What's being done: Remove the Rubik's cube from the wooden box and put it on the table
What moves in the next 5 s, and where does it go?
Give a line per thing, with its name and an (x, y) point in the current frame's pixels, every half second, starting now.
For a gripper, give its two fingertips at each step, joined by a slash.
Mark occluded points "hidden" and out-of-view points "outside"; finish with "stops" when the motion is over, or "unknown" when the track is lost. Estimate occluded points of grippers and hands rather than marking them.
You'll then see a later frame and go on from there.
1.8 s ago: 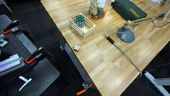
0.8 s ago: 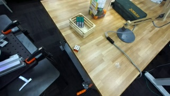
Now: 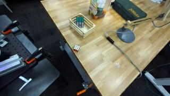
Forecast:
slatted wooden box: (82, 25) (82, 25) (82, 25) (82, 25) (82, 25) (82, 25) (82, 25) (83, 24) (84, 24) (86, 24) (86, 24)
black robot gripper: outside outside outside (78, 10)/(78, 3) (77, 10)/(78, 3) (78, 15)/(79, 7) (81, 23)/(83, 14) (83, 24)/(85, 15) (83, 23)/(84, 14) (83, 22)/(82, 13) (84, 22)/(81, 13)

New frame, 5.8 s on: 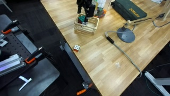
black robot gripper: (86, 22)/(79, 13) (87, 22)/(78, 14) (88, 23)/(78, 14) (87, 21)/(77, 13) (86, 20)/(76, 13) (86, 21)/(77, 13) (87, 22)/(78, 13) (88, 22)/(79, 14) (88, 22)/(80, 14) (89, 23)/(81, 14) (90, 23)/(82, 14)

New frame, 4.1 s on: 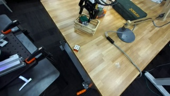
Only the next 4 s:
large Rubik's cube: (84, 21) (84, 21) (84, 21) (84, 21) (84, 21) (85, 21) (84, 8) (73, 6) (70, 11)
black robot gripper: (88, 22)/(80, 14) (89, 23)/(81, 14) (90, 23)/(82, 15) (90, 24)/(82, 15) (88, 25)/(82, 17) (88, 23)/(84, 17) outside (73, 8)/(69, 3) (73, 11)/(68, 6)

